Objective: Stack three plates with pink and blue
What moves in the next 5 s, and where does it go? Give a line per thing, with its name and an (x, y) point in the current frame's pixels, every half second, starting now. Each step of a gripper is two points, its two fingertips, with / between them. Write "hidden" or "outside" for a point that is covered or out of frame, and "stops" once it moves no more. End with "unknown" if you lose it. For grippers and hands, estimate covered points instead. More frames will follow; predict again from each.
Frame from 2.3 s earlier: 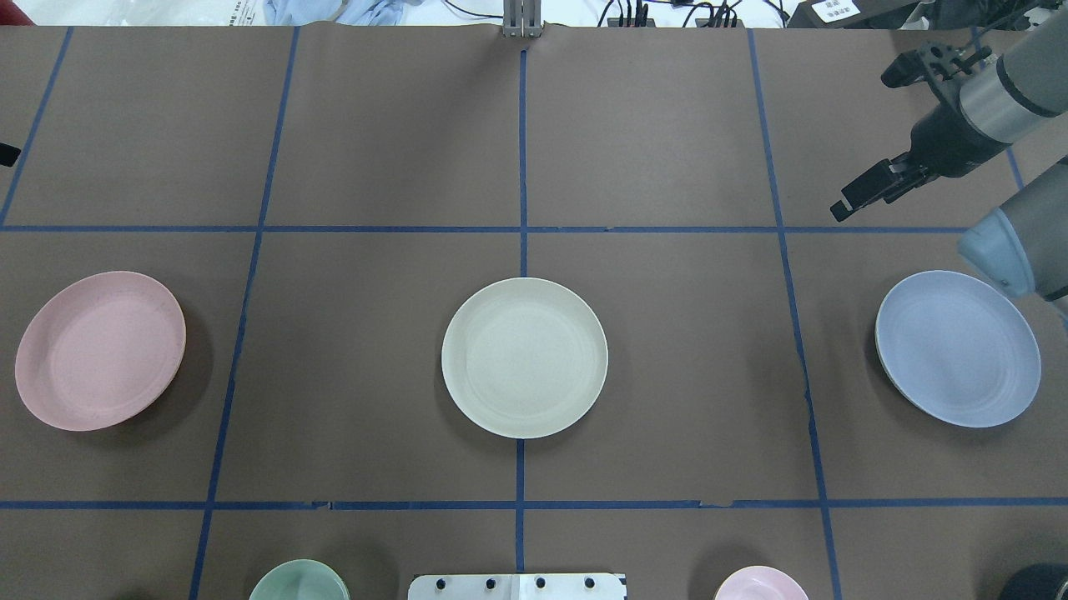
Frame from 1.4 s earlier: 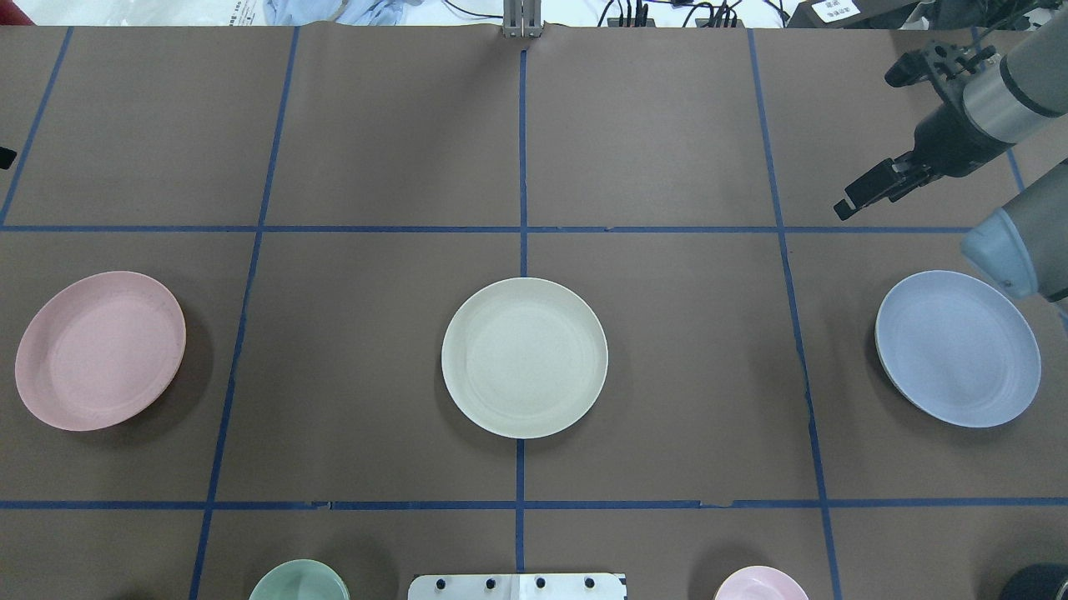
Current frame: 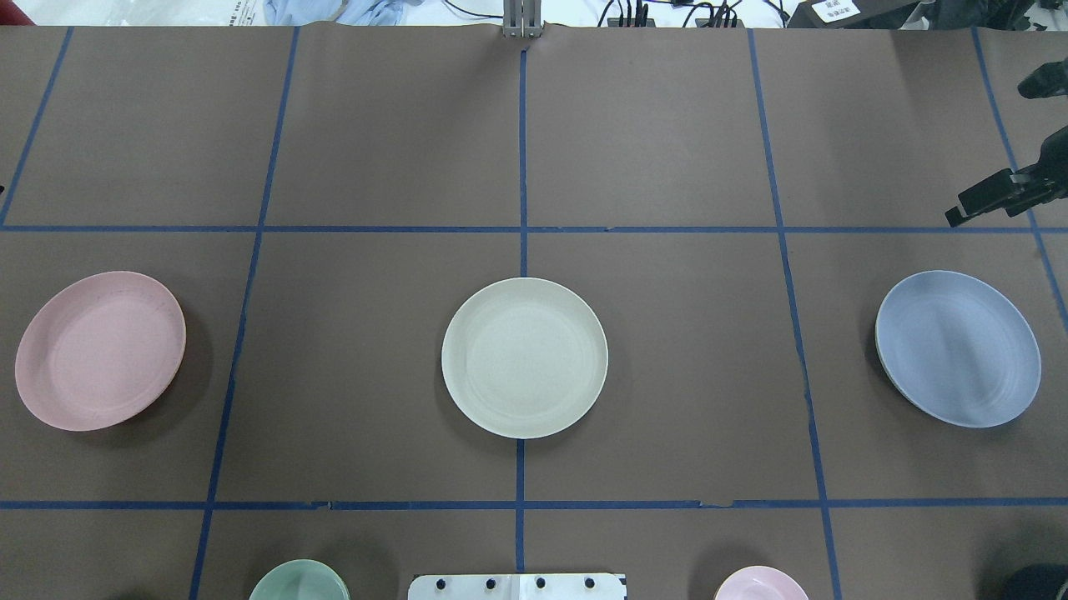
pink plate: (100, 350) (100, 350) (104, 351) (123, 349) (218, 302) (368, 266) (487, 317) (526, 347) (524, 357) stops
robot's left gripper: outside (13, 237)/(58, 261) (42, 282)/(85, 302) (77, 304)/(88, 309) (145, 281)/(147, 281) (285, 258)/(287, 258) (421, 312)/(423, 312) (451, 346)/(454, 345) (421, 334)/(464, 332) (381, 285)/(438, 280) (381, 282)/(438, 276)
robot's right gripper: (950, 220)/(1003, 210) (962, 218)/(1018, 207) (963, 224)/(1019, 213) (960, 221)/(1015, 210) (957, 219)/(1011, 208) (958, 221)/(1012, 210) (958, 222)/(1013, 211) (958, 222)/(1012, 211) (955, 223)/(1009, 213) (979, 285)/(1030, 273) (992, 312)/(1039, 303)

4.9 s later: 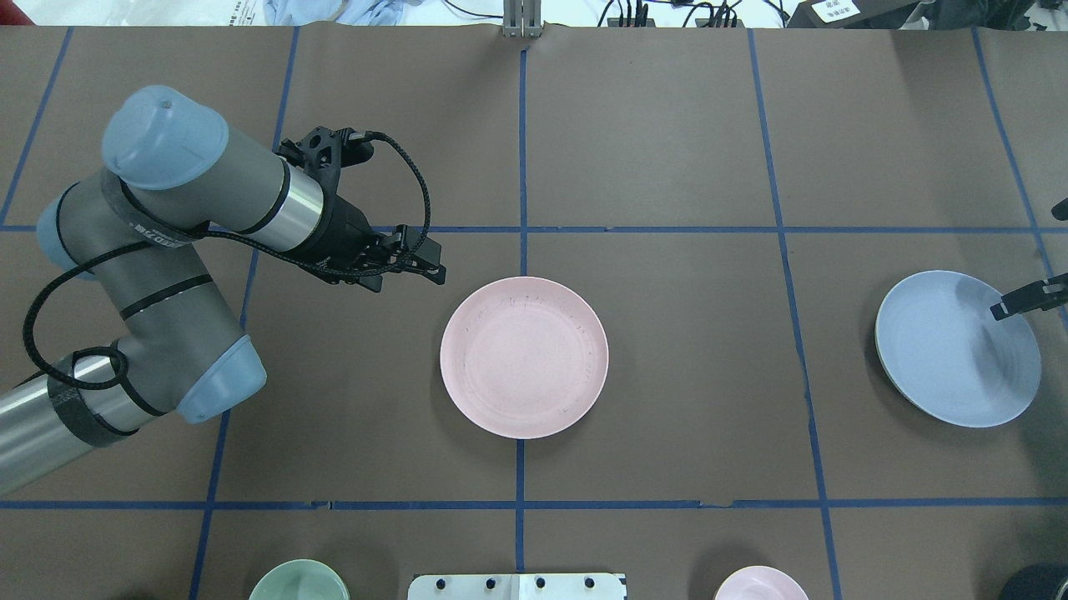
blue plate: (958, 348) (930, 332) (883, 305) (788, 307) (675, 323) (562, 340) (527, 354) stops
robot's left gripper: (381, 282)/(438, 276) (376, 279)/(434, 273) (351, 280)/(408, 274) (270, 265)/(325, 265) (243, 256)/(297, 257) (242, 257)/(297, 258) (243, 258)/(298, 259) (229, 253)/(283, 255) (120, 221)/(173, 238) outside/(25, 198) outside
robot's right gripper: (993, 312)/(1040, 301) (989, 311)/(999, 309) (963, 294)/(965, 294) (842, 273)/(845, 274) (682, 306)/(684, 307) (628, 345)/(630, 346) (589, 328)/(615, 337) (621, 274)/(674, 298) (783, 243)/(835, 257) (977, 227)/(1031, 229) (1052, 221)/outside

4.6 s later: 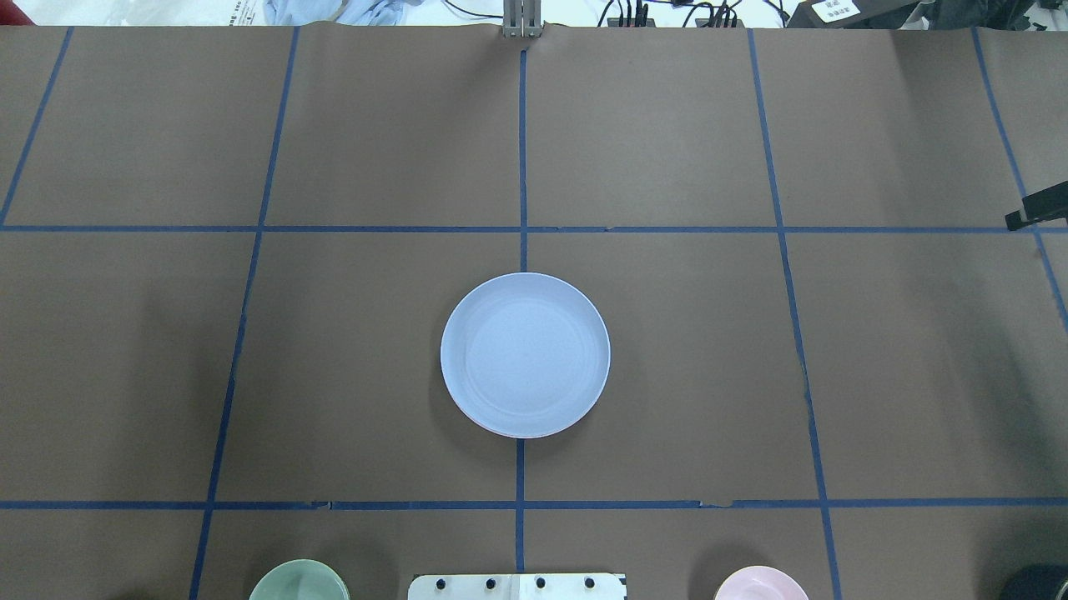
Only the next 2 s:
robot's right gripper: (1006, 224)/(1062, 224) (1057, 218)/outside (1061, 214)/outside stops

